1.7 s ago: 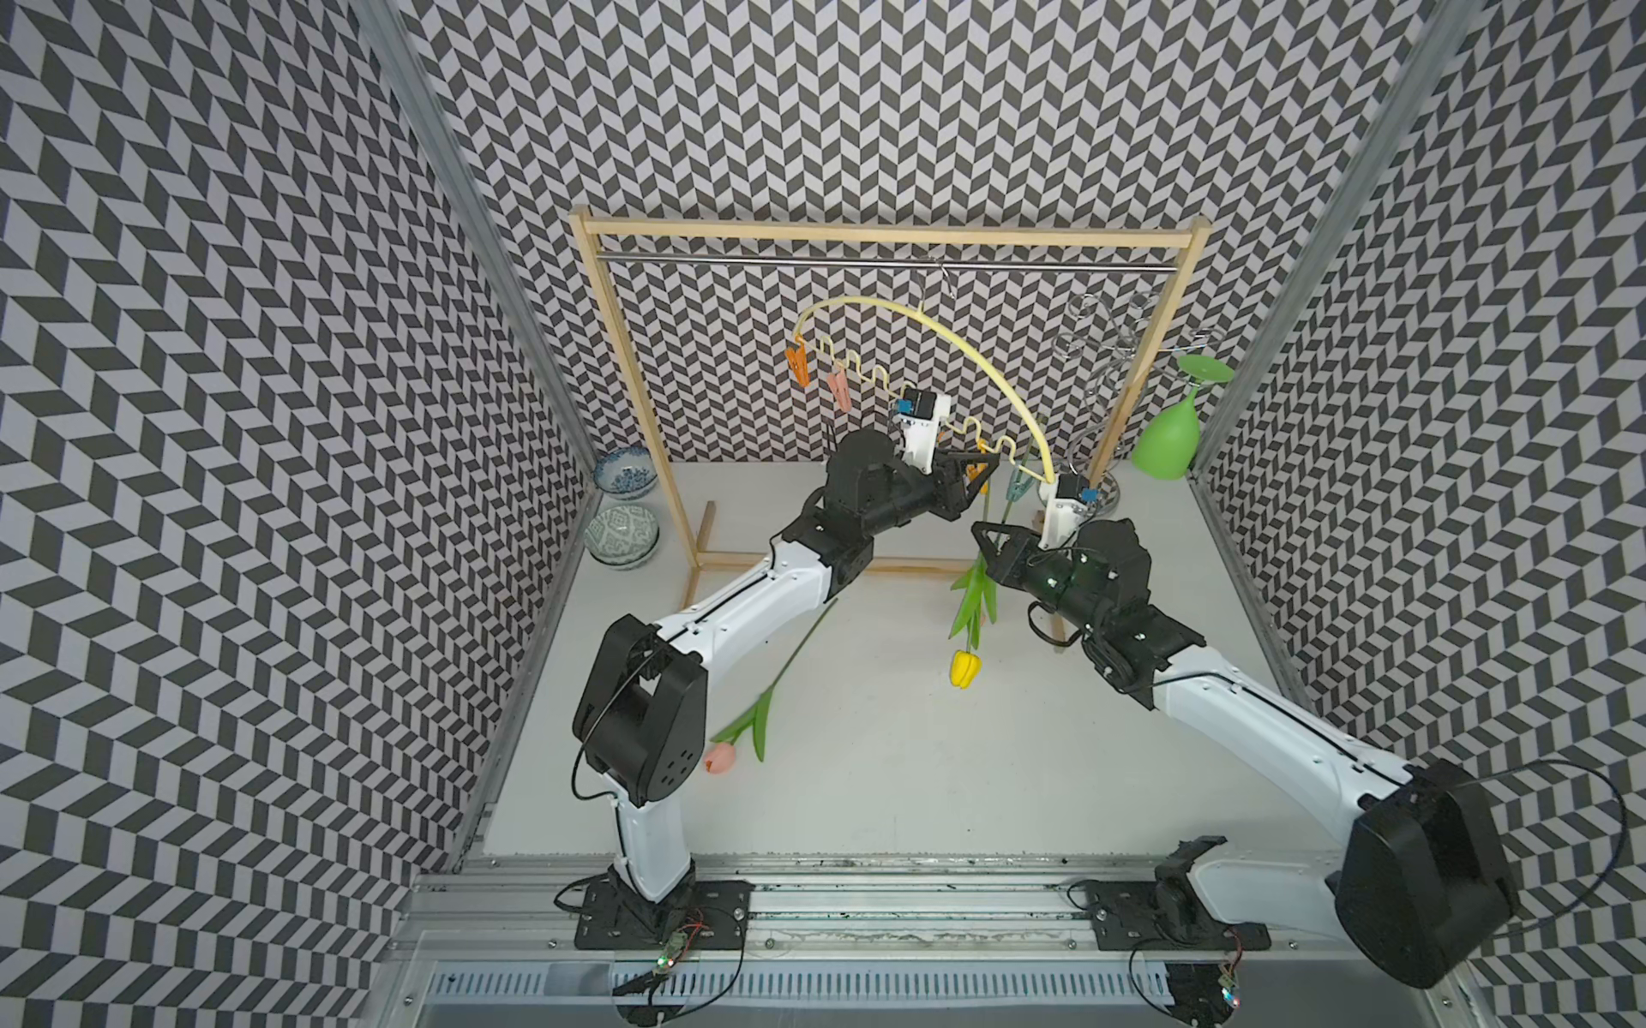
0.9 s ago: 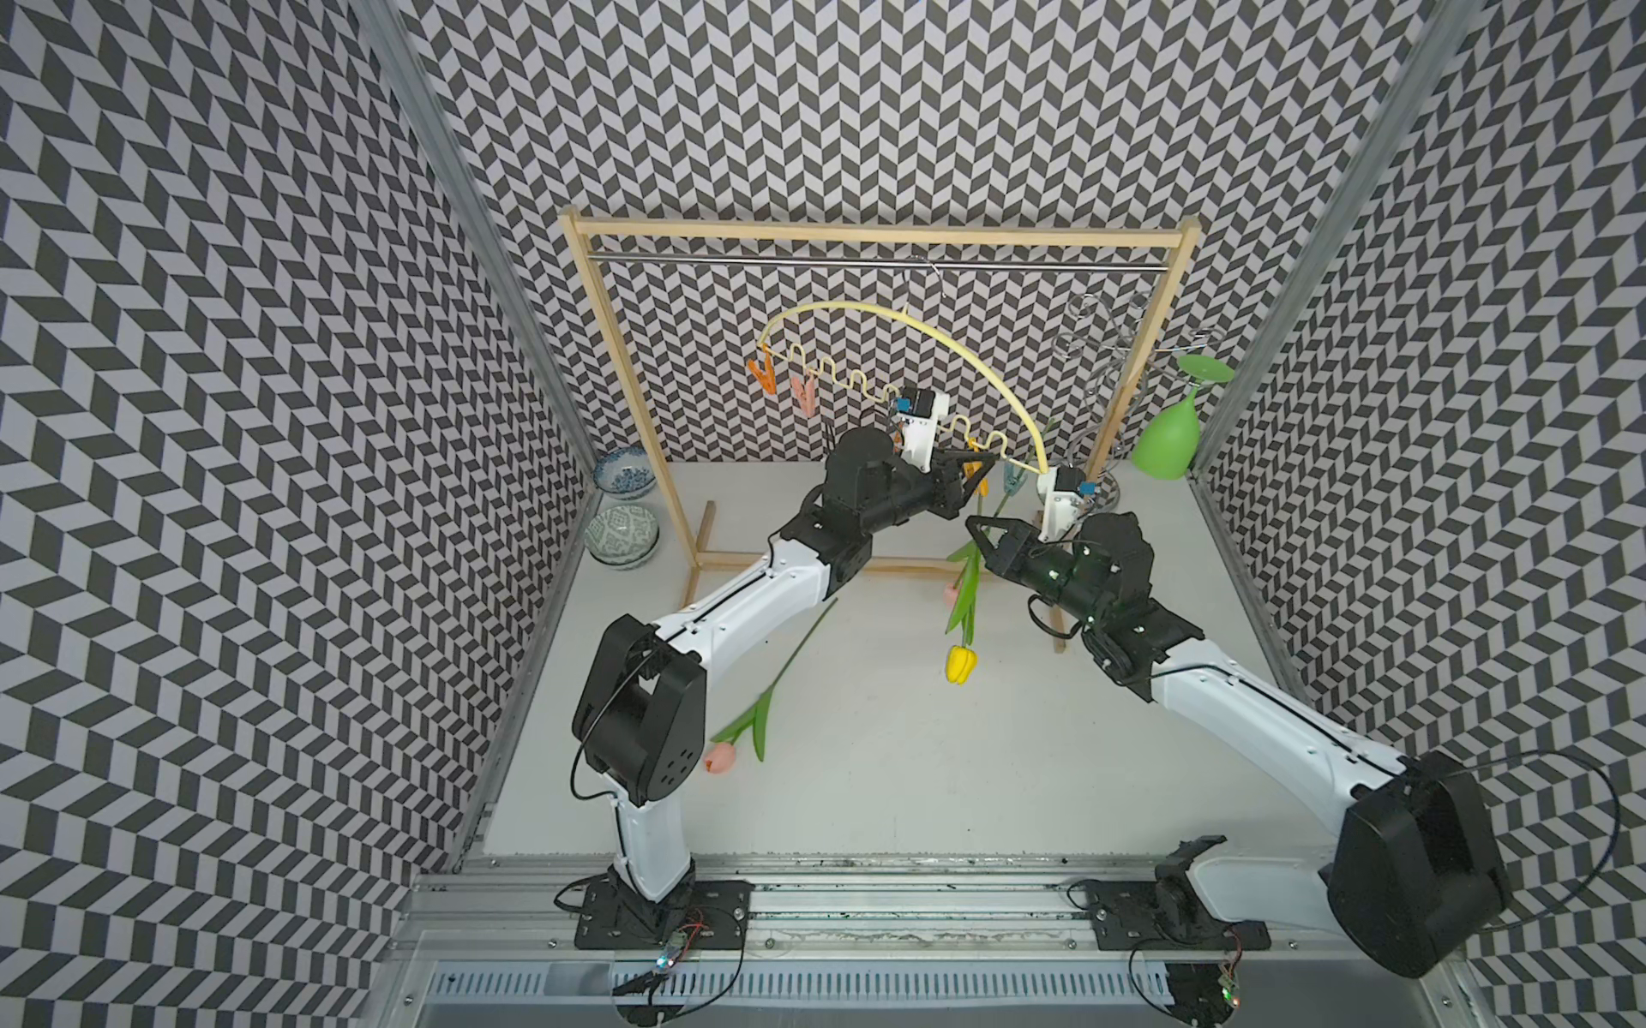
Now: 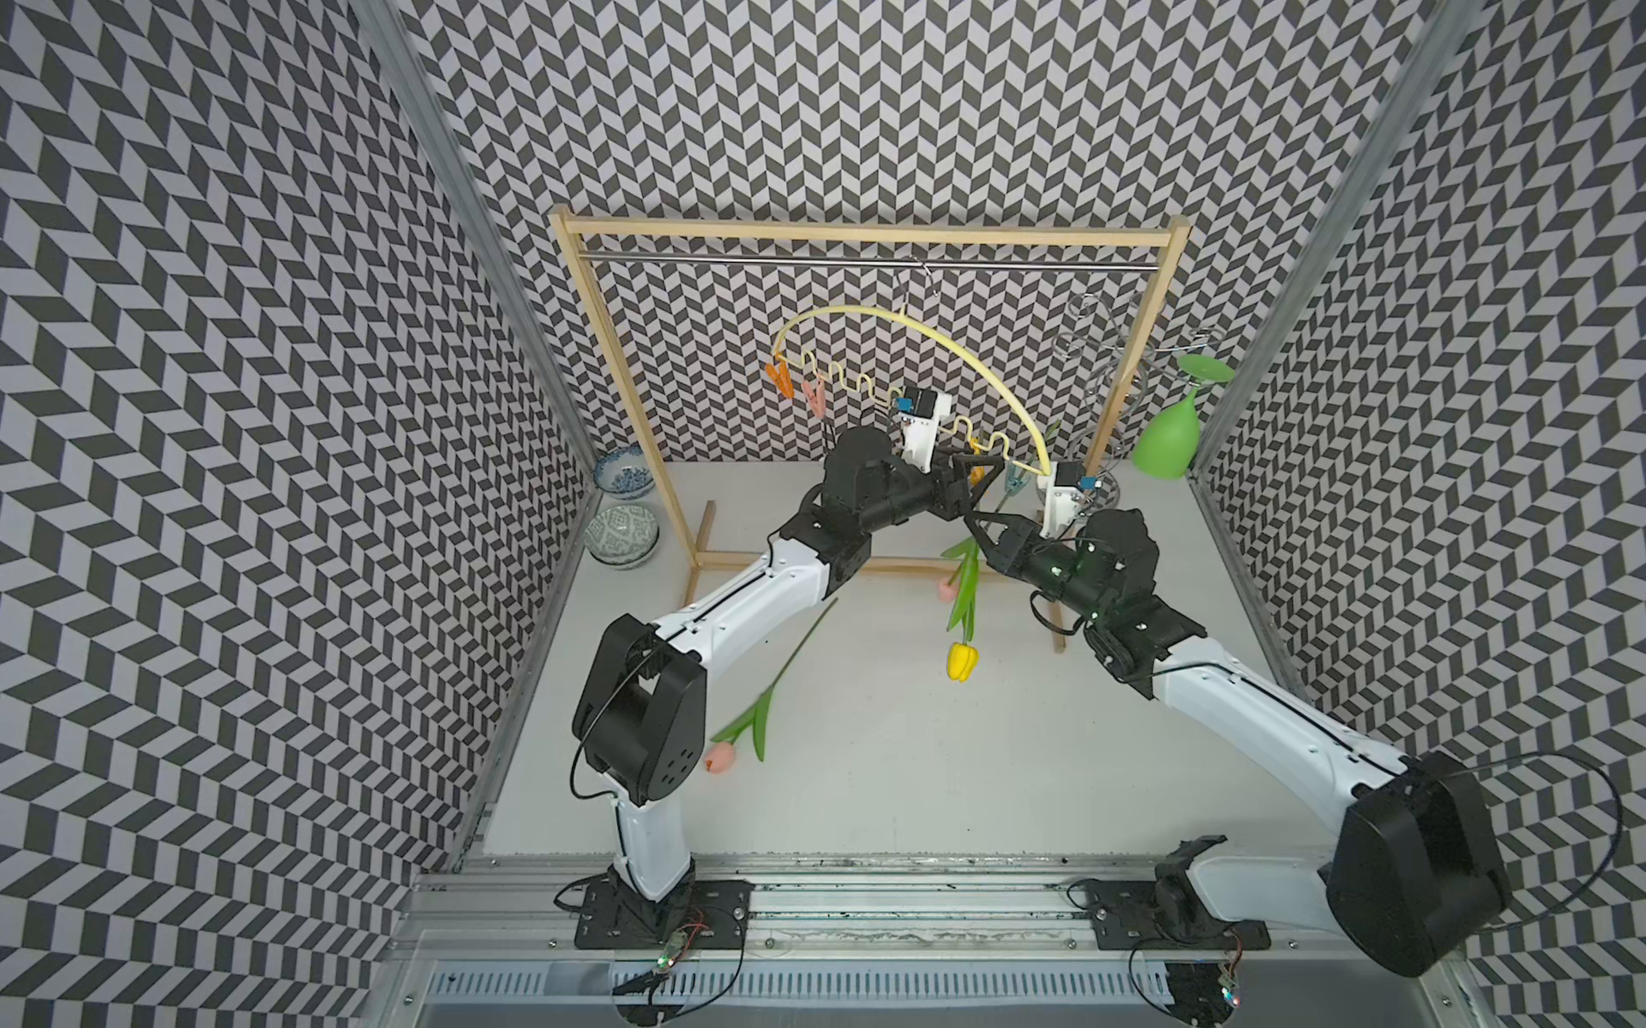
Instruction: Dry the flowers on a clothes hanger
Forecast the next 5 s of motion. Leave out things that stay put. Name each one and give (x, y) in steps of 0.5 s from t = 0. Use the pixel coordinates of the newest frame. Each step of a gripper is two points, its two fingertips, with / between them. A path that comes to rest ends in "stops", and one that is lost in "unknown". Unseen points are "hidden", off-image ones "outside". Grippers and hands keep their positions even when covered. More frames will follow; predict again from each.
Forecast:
yellow tulip: (967, 571) (944, 558) (952, 540) (933, 549) (923, 542) (908, 544) (893, 545) (885, 546) stops
pink tulip: (982, 532) (1000, 532) (972, 542) (968, 551) (941, 552) (930, 551) (918, 550) (907, 548) (896, 546) stops
robot's left gripper: (979, 455)/(1003, 463) (976, 463)/(1003, 473) (949, 486)/(994, 503) (912, 520)/(958, 537) (772, 581)/(822, 570) (758, 678)/(799, 657) (774, 696)/(811, 674) (731, 639)/(773, 607) (645, 661)/(680, 611) (631, 669)/(668, 618) (632, 677)/(667, 626)
robot's right gripper: (967, 516)/(968, 516) (963, 517)/(973, 520) (972, 540)/(992, 539) (964, 615)/(984, 598) (914, 715)/(916, 691) (842, 740)/(868, 727) (811, 694)/(842, 692) (798, 659)/(826, 666) (796, 685)/(817, 697) (781, 683)/(794, 691) (776, 685)/(781, 689)

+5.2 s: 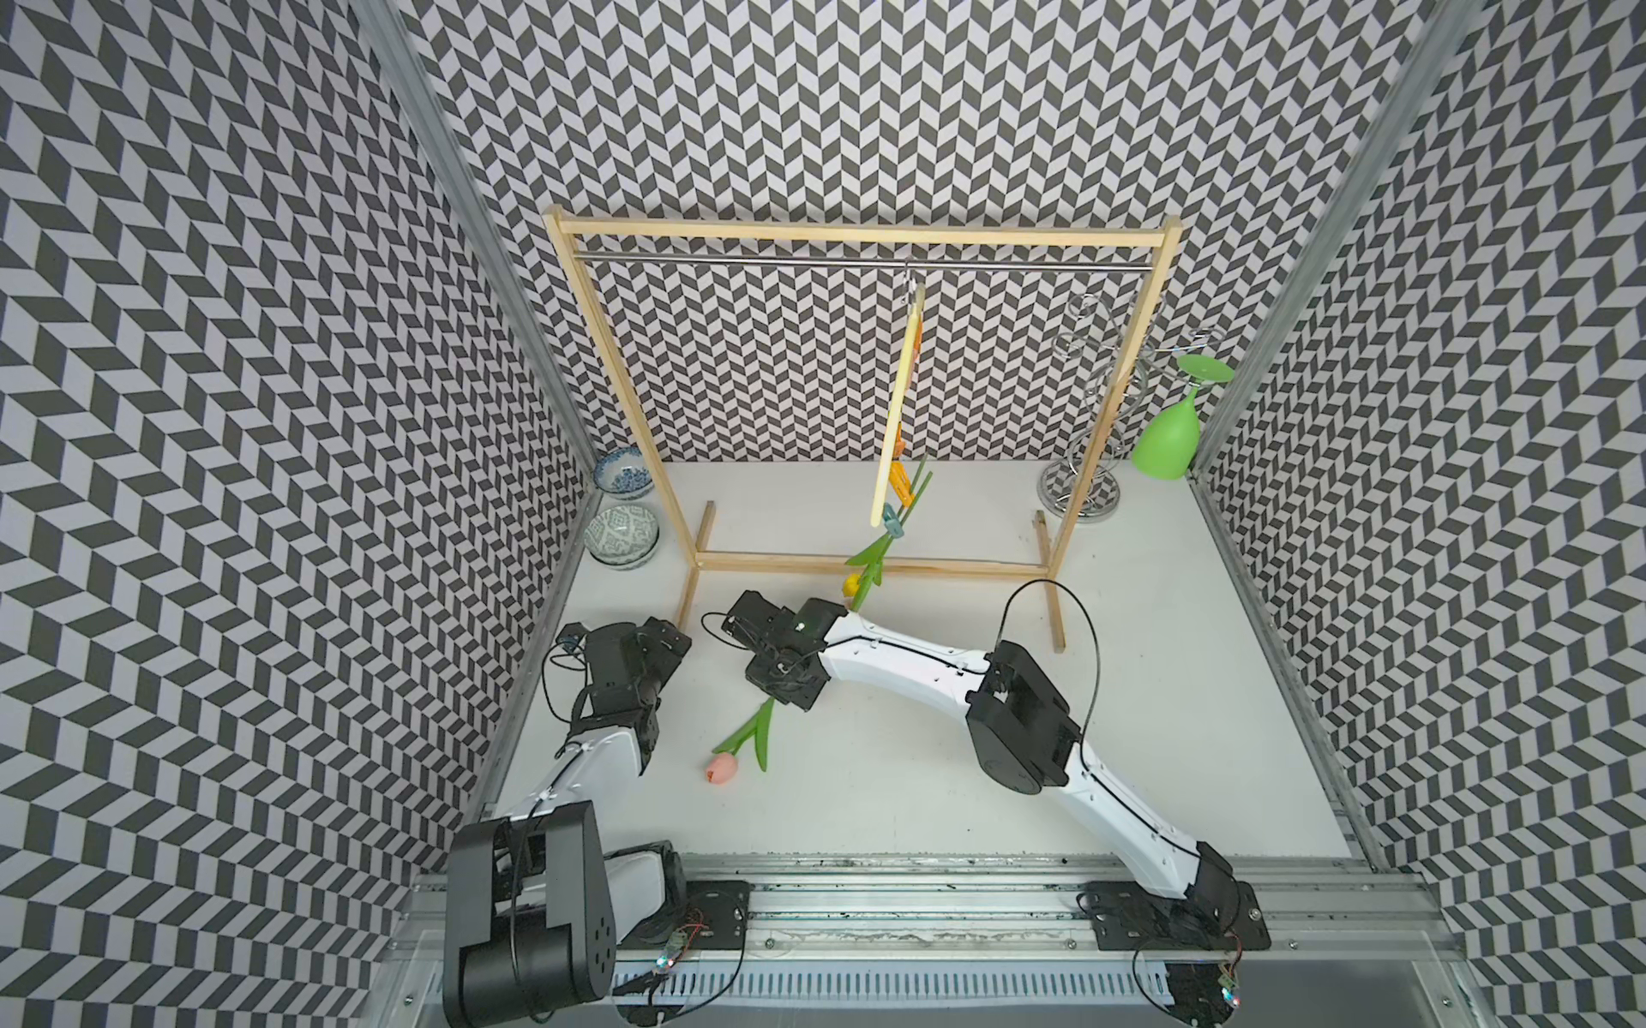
yellow tulip: (874, 547) (873, 545) (871, 541) (870, 540) (872, 540) (874, 540) (892, 544) (910, 542) (923, 537) (936, 532) (944, 530)
pink tulip: (766, 699) (806, 674) (829, 668) (825, 672) (823, 682) (820, 691) (853, 667) (908, 632) (915, 610) (922, 589) (927, 573)
pink tulip: (890, 547) (889, 544) (886, 541) (887, 543) (894, 545) (900, 547) (916, 538) (944, 540) (963, 537) (981, 534) (992, 535)
robot's left gripper: (632, 677)/(668, 626) (635, 670)/(670, 620) (635, 666)/(670, 617) (637, 663)/(672, 615) (645, 656)/(681, 613) (686, 628)/(723, 599) (748, 582)/(785, 570) (819, 519)/(852, 529) (857, 482)/(896, 503) (865, 446)/(907, 473) (876, 432)/(916, 454)
robot's right gripper: (781, 684)/(782, 685) (813, 656)/(815, 656) (818, 662)/(832, 658) (805, 660)/(818, 655) (819, 660)/(821, 659) (807, 676)/(809, 676) (849, 640)/(851, 641) (904, 613)/(906, 614) (942, 593)/(944, 593) (922, 579)/(924, 580) (928, 550)/(930, 551)

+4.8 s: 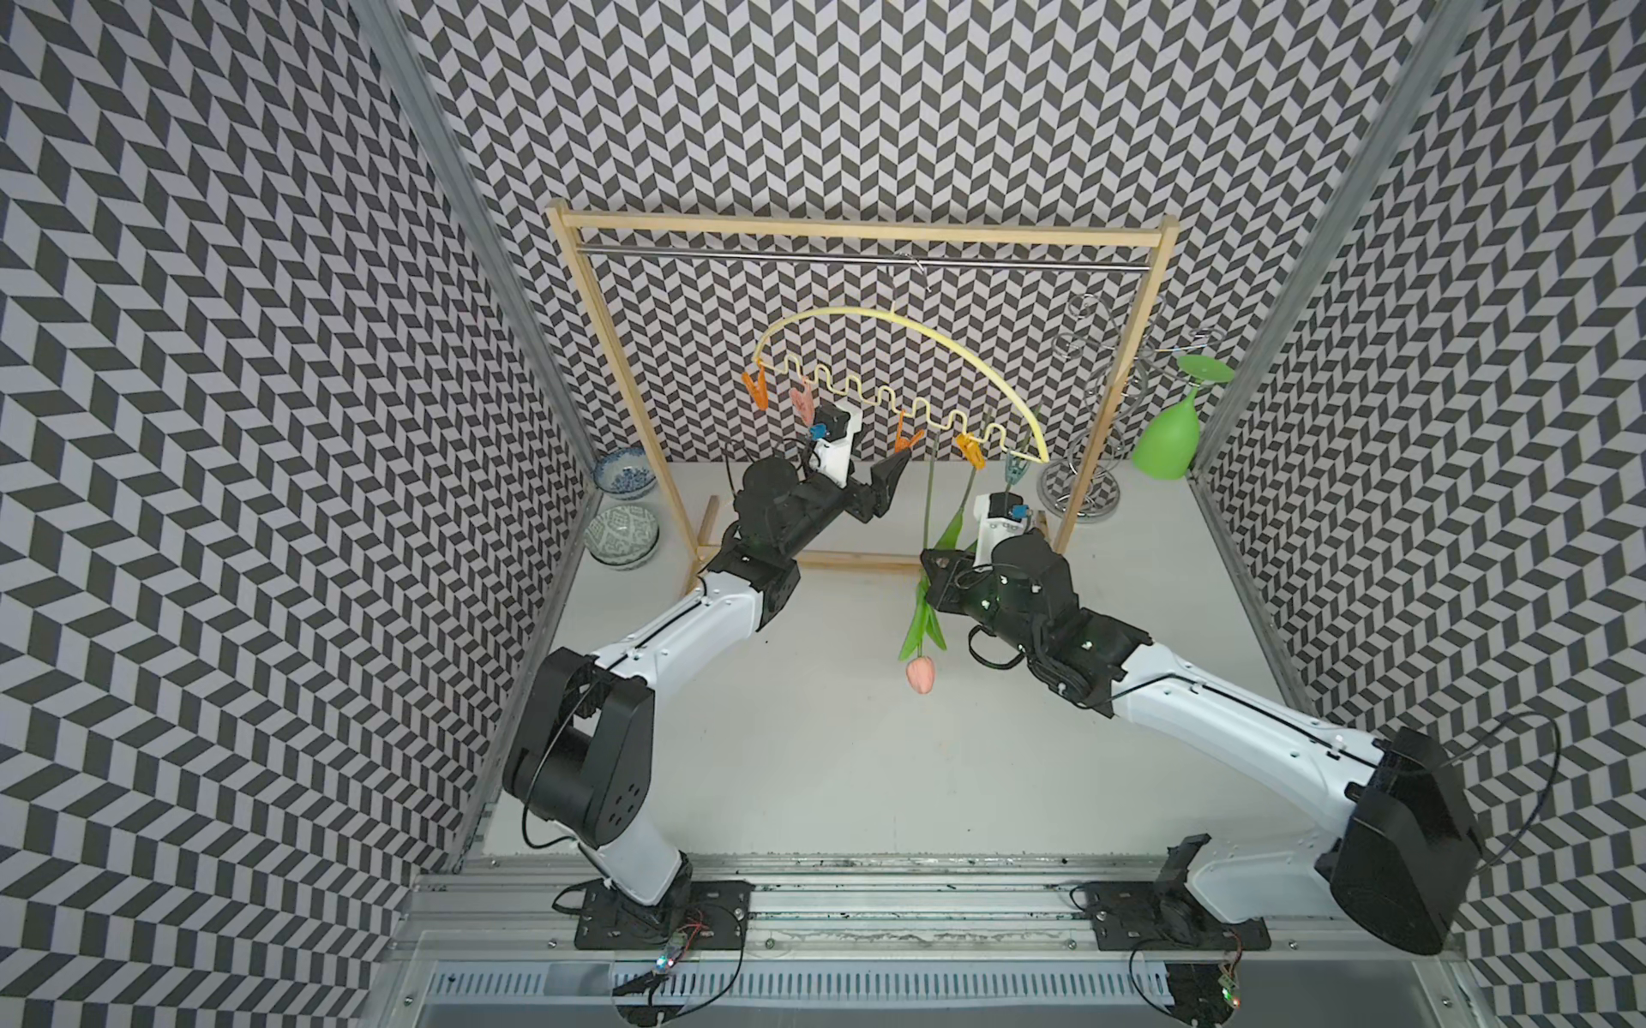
pink tulip: (926, 576) (928, 569) (930, 566) (929, 565) (929, 563) (931, 560) (931, 560) (929, 560) (926, 555) (918, 545) (916, 539)
robot's left gripper: (868, 428)/(908, 451) (902, 424)/(941, 444) (895, 426)/(932, 443) (893, 412)/(927, 429) (894, 413)/(932, 433) (898, 416)/(931, 433) (901, 423)/(931, 439) (908, 425)/(926, 435) (918, 428)/(930, 435) stops
robot's right gripper: (923, 554)/(925, 554) (930, 542)/(932, 542) (933, 538)/(935, 539) (927, 543)/(929, 543) (927, 536)/(929, 537) (930, 535)/(932, 536) (932, 535)/(935, 536) (929, 539)/(931, 539) (925, 538)/(927, 539) (919, 520)/(921, 520) (921, 507)/(923, 508)

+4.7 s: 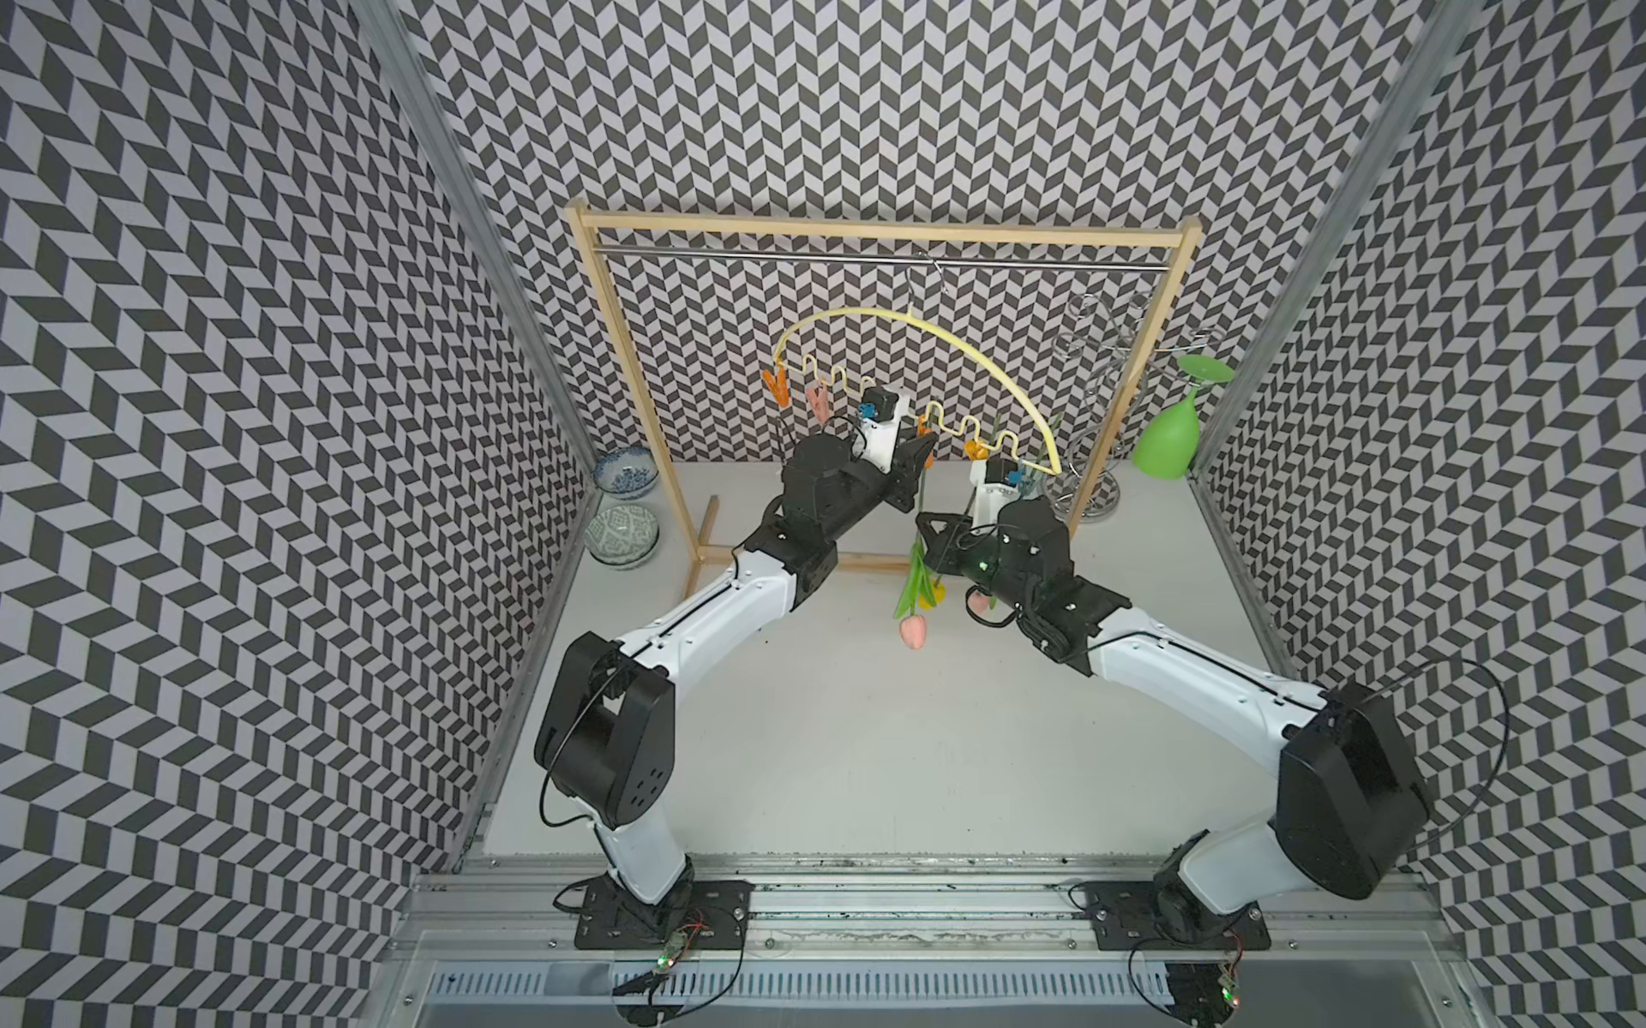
yellow tulip: (952, 532) (958, 532) (963, 529) (962, 527) (953, 529) (948, 535) (951, 544) (940, 540) (931, 552) (919, 542) (901, 541)
pink tulip: (916, 542) (916, 538) (914, 534) (907, 520) (899, 502) stops
pink tulip: (1006, 537) (1010, 531) (1013, 527) (1010, 530) (1000, 534) (992, 541) (988, 548) (972, 545) (961, 552) (950, 546) (932, 555)
robot's left gripper: (924, 430)/(936, 437) (923, 433)/(935, 439) (918, 432)/(939, 443) (896, 429)/(952, 457) (895, 431)/(951, 455) (884, 439)/(941, 453) (864, 463)/(923, 472) (816, 517)/(878, 523) (836, 560)/(892, 568) (802, 594)/(862, 599) (731, 605)/(800, 611)
robot's right gripper: (920, 515)/(922, 516) (921, 503)/(923, 503) (921, 499)/(922, 499) (920, 499)/(922, 500) (914, 530)/(926, 531) (913, 576)/(928, 568) (935, 616)/(951, 601) (975, 616)/(999, 601) (1017, 609)/(1062, 609) (1058, 624)/(1125, 629) (1054, 621)/(1125, 619)

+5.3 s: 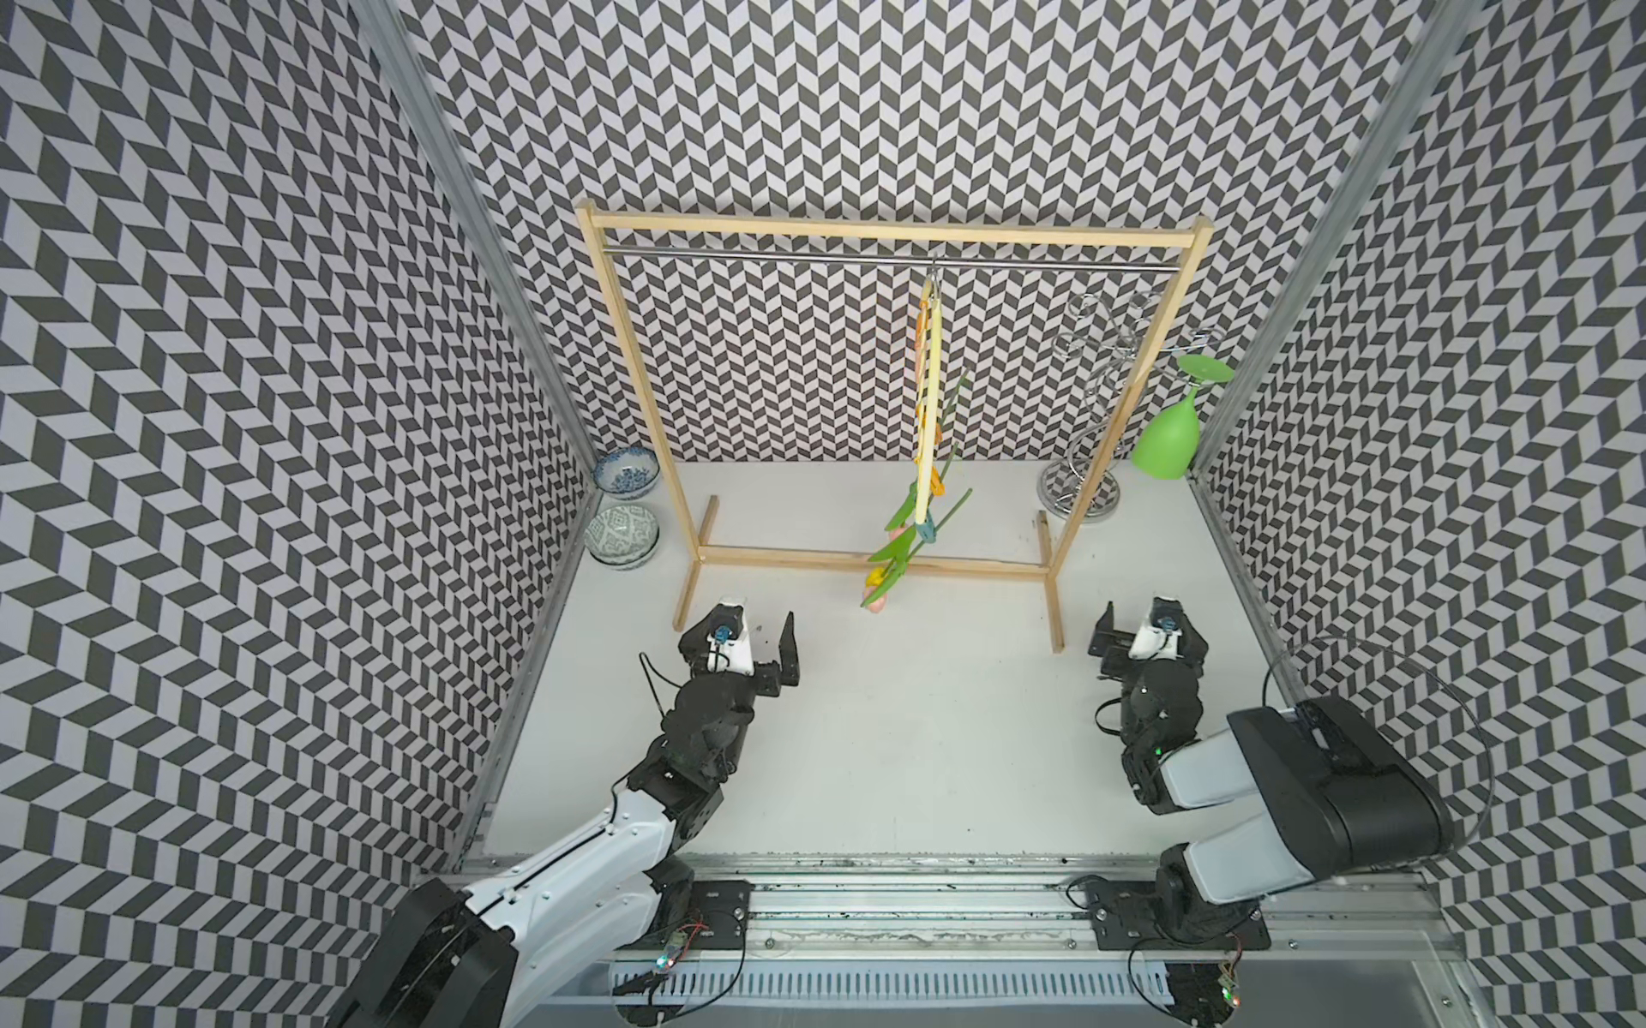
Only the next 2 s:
yellow tulip: (903, 535) (892, 542) (876, 533) (865, 538) (859, 540)
pink tulip: (918, 550) (898, 555) (877, 544) (861, 544) (851, 545)
robot's left gripper: (720, 608)/(789, 616) (696, 593)/(767, 594) (647, 619)/(716, 612) (645, 592)/(710, 581) (647, 593)/(712, 583)

